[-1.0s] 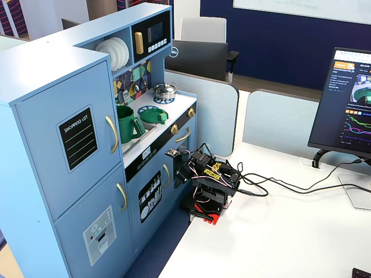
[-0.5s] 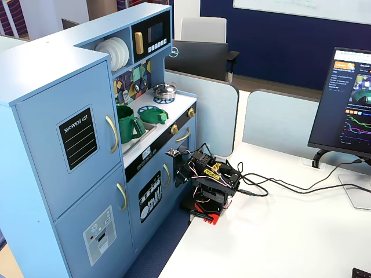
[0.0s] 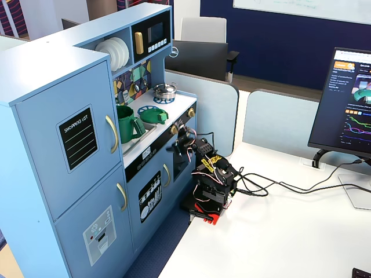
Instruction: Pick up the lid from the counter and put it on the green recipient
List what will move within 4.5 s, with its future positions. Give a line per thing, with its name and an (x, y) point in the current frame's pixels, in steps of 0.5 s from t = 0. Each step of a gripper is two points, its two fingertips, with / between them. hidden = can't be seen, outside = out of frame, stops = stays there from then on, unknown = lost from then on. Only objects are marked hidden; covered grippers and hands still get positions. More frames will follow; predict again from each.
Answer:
green lid: (154, 116) (154, 116) (154, 116) (154, 116) (147, 101) (129, 99) (127, 105) (125, 111) stops
black robot gripper: (166, 150)/(168, 148) (159, 133)/(166, 127) (157, 122)/(164, 117) (157, 116)/(162, 114) (151, 102)/(157, 99) (135, 100)/(140, 96) (131, 105)/(136, 101) (128, 111)/(133, 107) (136, 116)/(142, 107) (159, 162)/(161, 158)

